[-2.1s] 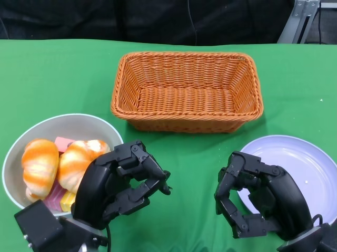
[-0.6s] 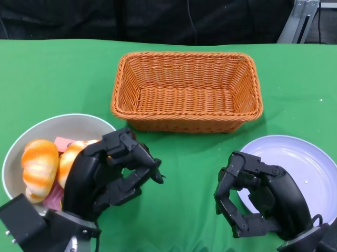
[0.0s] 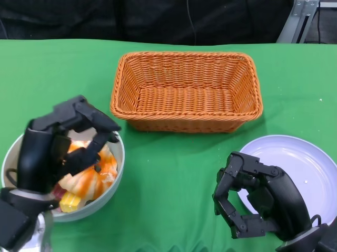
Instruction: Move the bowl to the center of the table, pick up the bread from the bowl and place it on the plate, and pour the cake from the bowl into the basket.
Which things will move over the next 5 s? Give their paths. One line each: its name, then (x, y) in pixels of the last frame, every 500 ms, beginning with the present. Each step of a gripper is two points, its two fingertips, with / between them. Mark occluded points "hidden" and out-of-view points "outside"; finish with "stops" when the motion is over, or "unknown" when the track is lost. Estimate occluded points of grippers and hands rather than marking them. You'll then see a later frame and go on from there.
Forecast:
grey bowl: (63, 167) (63, 167) (63, 167) (63, 167) (64, 167) (67, 167) (83, 171) (102, 178) (122, 184) (144, 191) (160, 194)
ring-shaped bread: hidden hidden hidden (40, 170) (41, 170) (46, 171) (63, 177) (83, 187) (103, 196) (123, 201) (134, 201)
ring-shaped bread: (87, 170) (87, 170) (87, 170) (87, 170) (88, 170) (91, 170) (107, 173) (127, 179) (146, 184) (166, 192) (178, 195)
purple striped cake: (55, 195) (55, 195) (55, 195) (55, 195) (56, 195) (59, 196) (76, 201) (96, 208) (117, 215) (136, 222) (147, 225)
yellow striped cake: (73, 198) (73, 198) (73, 198) (73, 198) (74, 199) (78, 199) (95, 204) (116, 211) (136, 217) (156, 225) (167, 228)
pink cake: hidden hidden hidden (64, 149) (65, 149) (69, 149) (84, 153) (101, 160) (118, 167) (135, 175) (149, 176)
left gripper: (111, 131)/(120, 129) (71, 119)/(74, 112) (32, 106)/(28, 96) (12, 109)/(0, 100) (24, 132)/(3, 125) (39, 136)/(17, 114) (58, 142)/(40, 116) (80, 151)/(65, 121) (103, 159)/(90, 127) (121, 163)/(108, 129) (132, 163)/(119, 125)

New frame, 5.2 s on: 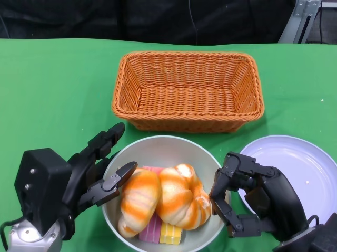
ring-shaped bread: (139, 202) (131, 200) (128, 200) stops
left gripper: (136, 163)/(124, 124) (114, 137)/(110, 102) (87, 127)/(100, 118) (86, 120)/(95, 128) (91, 119)/(95, 128) (93, 117)/(96, 126) (89, 113)/(91, 121) (84, 110)/(87, 116) (80, 107)/(83, 112) (71, 107)/(77, 110) (59, 109)/(72, 109)
right gripper: (211, 197)/(214, 214) (211, 196)/(215, 214) (212, 195)/(215, 213) (216, 189)/(213, 191) (198, 200)/(184, 184) (180, 209)/(153, 171) (160, 204)/(125, 165) (159, 209)/(122, 178) (161, 216)/(123, 193) (153, 207)/(117, 185) (149, 209)/(113, 188)

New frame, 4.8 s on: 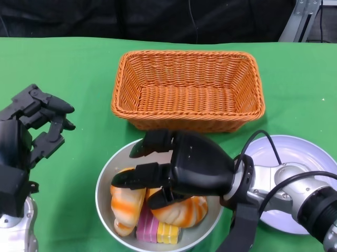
grey bowl: (160, 195) (159, 195) (159, 195) (159, 194) (160, 194) (160, 194) (160, 194) (164, 194) (167, 195) stops
ring-shaped bread: (127, 200) (124, 201) (122, 201) (122, 201) (122, 202) (124, 203) (128, 203) (132, 192) (136, 174) (139, 149) (174, 138)
ring-shaped bread: (176, 195) (176, 196) (176, 196) (175, 195) (175, 194) (176, 194) (178, 196) (184, 198) stops
pink cake: hidden (151, 177) (150, 177) (149, 176) (148, 176) (150, 176) (154, 176) hidden hidden (165, 175) (165, 175)
left gripper: (63, 109)/(74, 110) (54, 109)/(69, 108) (51, 108)/(65, 106) (52, 108)/(66, 106) (53, 108)/(67, 107) (54, 109)/(68, 108) (55, 109)/(68, 109) (55, 111)/(68, 110) (54, 112)/(68, 112) (54, 113)/(68, 112) (57, 114)/(70, 113)
right gripper: (147, 204)/(112, 182) (146, 213)/(110, 192) (140, 215)/(104, 193) (138, 214)/(102, 194) (137, 215)/(101, 196) (137, 214)/(103, 196) (138, 212)/(109, 196) (142, 199)/(116, 184) (146, 181)/(123, 163) (148, 157)/(131, 134) (183, 142)/(174, 116)

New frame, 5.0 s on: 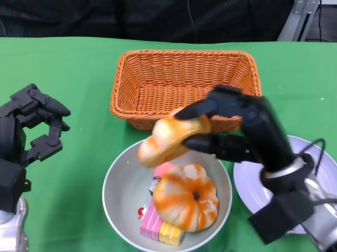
ring-shaped bread: (174, 138) (210, 133) (250, 129) (260, 145) (269, 162) (276, 172) (280, 176) (280, 170) (279, 156) (278, 154) (271, 158)
left gripper: (57, 114)/(70, 113) (62, 117)/(75, 117) (65, 119)/(78, 120) (65, 118)/(79, 119) (66, 118)/(79, 119) (66, 118)/(79, 119) (66, 118)/(80, 119) stops
right gripper: (183, 142)/(174, 116) (220, 133)/(220, 106) (264, 126)/(267, 101) (272, 140)/(274, 117) (281, 153)/(282, 132) (285, 162)/(286, 142) (290, 167)/(290, 146) (295, 169)/(294, 144) (297, 168)/(296, 135) (297, 168)/(295, 135) (290, 175)/(283, 141)

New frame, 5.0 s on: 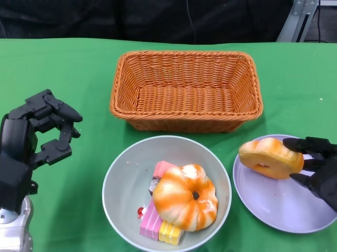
ring-shaped bread: (271, 158) (275, 159) (275, 159) (293, 161) (312, 163) (323, 164) stops
left gripper: (68, 119)/(82, 120) (69, 120)/(83, 121) (69, 120)/(83, 121) (69, 121)/(83, 122) (70, 121)/(84, 122) (70, 122)/(84, 123) (71, 122)/(85, 123) (72, 123)/(86, 124) (73, 124)/(88, 125) (74, 124)/(89, 125) (76, 125)/(90, 125)
right gripper: (290, 175)/(283, 141) (296, 182)/(286, 144) (296, 184)/(286, 145) (293, 179)/(288, 136) (289, 174)/(290, 128) (278, 172)/(280, 123) (255, 175)/(254, 126) (232, 180)/(224, 132) (213, 188)/(198, 142) (203, 200)/(181, 155) (196, 208)/(168, 164)

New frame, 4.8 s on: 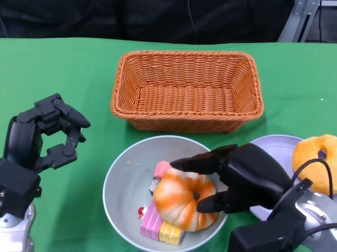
ring-shaped bread: (186, 198) (185, 197) (184, 195) (183, 195) (183, 195) (183, 196) (180, 197) (179, 197) (178, 196) (177, 184) (179, 174)
purple striped cake: (152, 220) (152, 220) (152, 220) (152, 220) (152, 220) (152, 220) (151, 220) (149, 220) (149, 218) (149, 214) (149, 214)
right gripper: (197, 208)/(170, 164) (194, 207)/(165, 165) (191, 207)/(160, 166) (189, 206)/(157, 168) (190, 206)/(156, 169) (190, 208)/(154, 172) (182, 208)/(149, 174) (179, 206)/(150, 176) (175, 199)/(153, 176) (172, 178)/(161, 168) (174, 169)/(165, 160)

